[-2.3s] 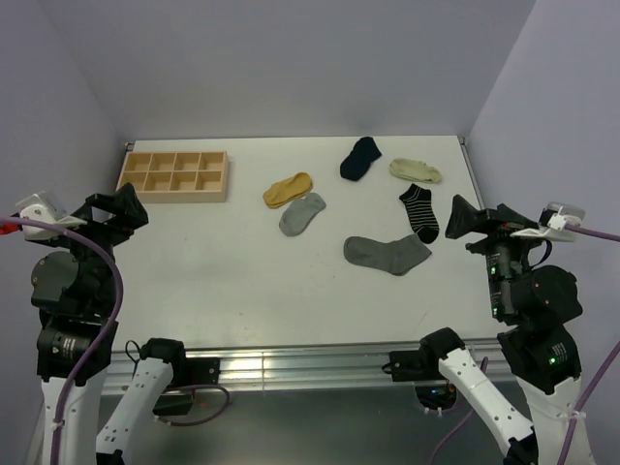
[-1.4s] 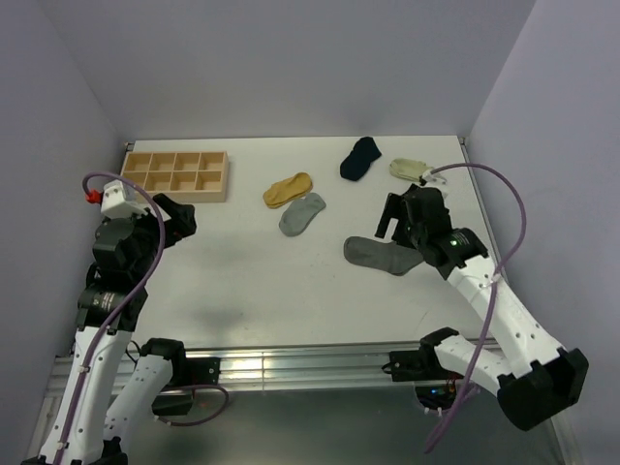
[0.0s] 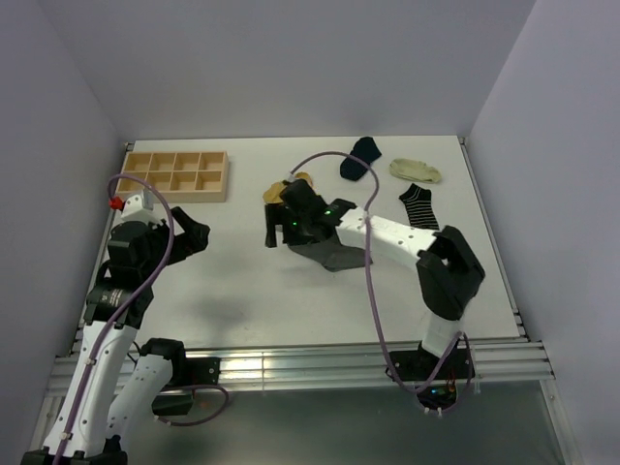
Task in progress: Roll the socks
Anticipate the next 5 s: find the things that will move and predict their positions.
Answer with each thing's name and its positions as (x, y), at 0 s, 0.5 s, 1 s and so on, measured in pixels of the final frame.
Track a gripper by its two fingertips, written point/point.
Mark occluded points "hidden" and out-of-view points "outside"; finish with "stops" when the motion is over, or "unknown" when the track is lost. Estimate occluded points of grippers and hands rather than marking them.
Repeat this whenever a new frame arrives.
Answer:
long dark grey sock: (329, 251) (329, 251) (318, 259) (309, 265) stops
robot's left gripper: (176, 239)/(207, 227) (189, 240)/(218, 229) (189, 240)/(218, 230) (203, 241)/(231, 233) (269, 261)/(299, 266) (320, 279)/(346, 294) (331, 282)/(349, 295) (335, 287)/(348, 298) (336, 291)/(347, 301) (340, 295)/(342, 296) (339, 297)/(339, 297)
robot's right gripper: (268, 242)/(297, 240) (337, 253)/(360, 253) (307, 278)/(329, 276) (303, 261)/(323, 261) (343, 279)/(354, 281) (361, 258)/(374, 262) (393, 262)/(407, 271) (397, 260)/(411, 269) (397, 260)/(411, 269) (397, 262)/(410, 271) (392, 259)/(405, 268)

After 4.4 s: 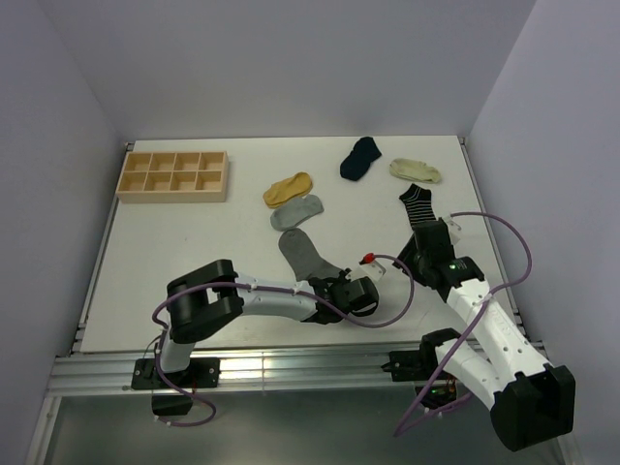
robot's left gripper: (339, 293)/(345, 298) (341, 296)/(341, 296) (326, 287)/(326, 287) (323, 287)/(323, 287) (319, 287)/(319, 287) (320, 288)/(320, 288) (321, 287)/(321, 287) (320, 287)/(320, 287) (320, 288)/(320, 288) (319, 289)/(320, 289) (306, 283)/(319, 283)
robot's right gripper: (397, 261)/(411, 271) (394, 259)/(408, 268) (381, 257)/(393, 265) (355, 267)/(365, 271) (335, 271)/(348, 276) (327, 274)/(339, 279) (328, 274)/(341, 280) (326, 274)/(338, 280) (328, 273)/(332, 275) (327, 274)/(328, 275) (324, 272)/(325, 273)

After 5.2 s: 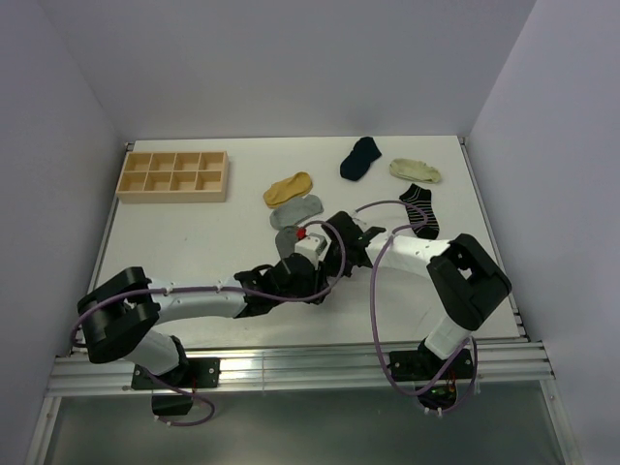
robot's left gripper: (319, 283)/(329, 287) (319, 287)/(322, 289) (311, 285)/(322, 290) (315, 282)/(326, 290) (309, 283)/(320, 290) (313, 285)/(320, 290) (312, 285)/(319, 290) (308, 285)/(317, 290) (314, 289)/(314, 289) (314, 291)/(314, 291) (308, 288)/(308, 288)

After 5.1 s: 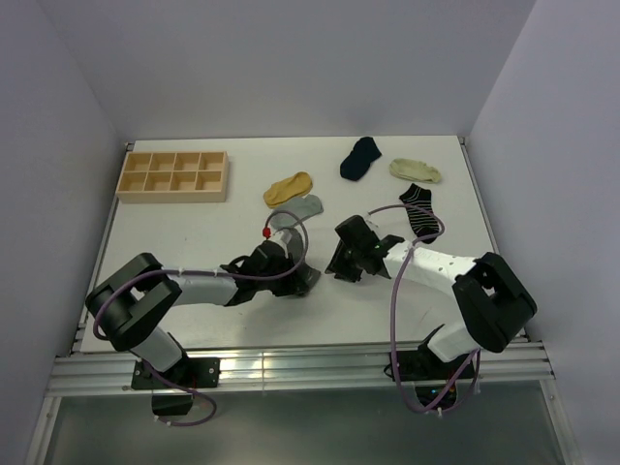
robot's left gripper: (307, 288)/(307, 288) (303, 289)/(303, 289) (306, 289)/(306, 289) (308, 289)/(308, 289) (299, 283)/(311, 277) (302, 280)/(319, 284) stops
robot's right gripper: (327, 271)/(335, 275) (316, 275)/(325, 280) (308, 272)/(318, 277) (312, 276)/(316, 277) (316, 271)/(316, 271) (319, 275)/(319, 275) (318, 276)/(318, 276) (317, 276)/(317, 276) (317, 276)/(317, 276) (315, 274)/(318, 275) (325, 254)/(335, 260)

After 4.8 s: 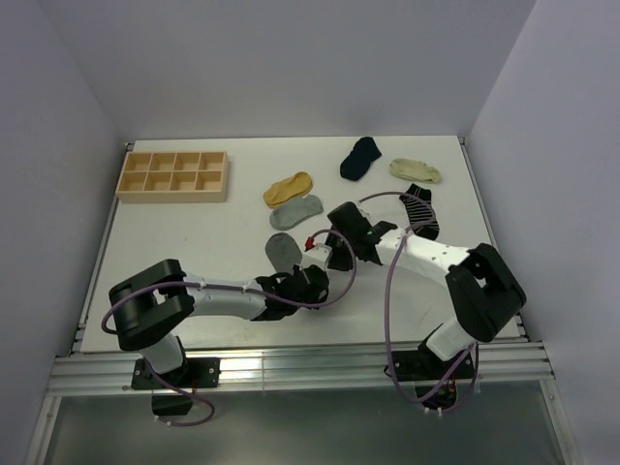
robot's left gripper: (317, 290)/(317, 290) (315, 287)/(315, 287) (312, 287)/(312, 287) (314, 287)/(314, 287) (312, 286)/(312, 286) (307, 286)/(310, 284) (305, 280)/(319, 280) (305, 286)/(318, 289) (305, 286)/(316, 289) (313, 290)/(313, 290) (306, 291)/(306, 291)
robot's right gripper: (319, 260)/(329, 265) (329, 264)/(339, 270) (318, 271)/(329, 277) (315, 274)/(326, 280) (312, 275)/(322, 280) (317, 276)/(317, 276) (319, 275)/(319, 275) (319, 276)/(319, 276) (319, 276)/(319, 276) stops

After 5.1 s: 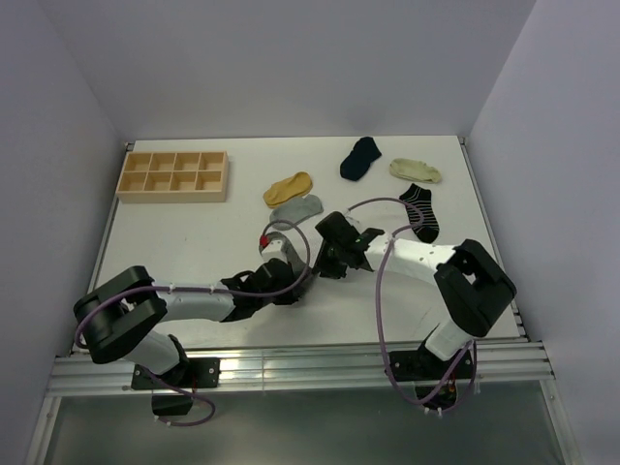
robot's left gripper: (302, 290)/(302, 290) (299, 288)/(299, 288) (301, 288)/(301, 288) (301, 288)/(301, 288) (301, 288)/(301, 288) (293, 285)/(301, 281) (302, 279)/(314, 281) (303, 283)/(315, 287) (311, 287)/(321, 292) (318, 291)/(318, 291) (305, 289)/(305, 289)

